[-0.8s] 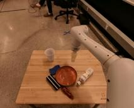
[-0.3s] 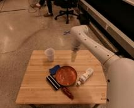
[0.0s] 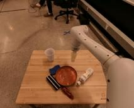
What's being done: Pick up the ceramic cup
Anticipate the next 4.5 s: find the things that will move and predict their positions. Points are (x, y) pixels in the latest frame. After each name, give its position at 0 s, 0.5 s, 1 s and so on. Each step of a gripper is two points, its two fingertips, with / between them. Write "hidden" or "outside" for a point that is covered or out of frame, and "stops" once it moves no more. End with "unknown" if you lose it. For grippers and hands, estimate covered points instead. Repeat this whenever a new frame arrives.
robot's right gripper: (71, 51)/(72, 62) (71, 51)/(72, 62) (71, 51)/(72, 62) (71, 51)/(72, 62) (67, 50)/(69, 60) (55, 47)/(59, 57) (50, 49)/(55, 59) (48, 52)/(54, 62) (49, 55)/(52, 62) (52, 57)/(52, 58)

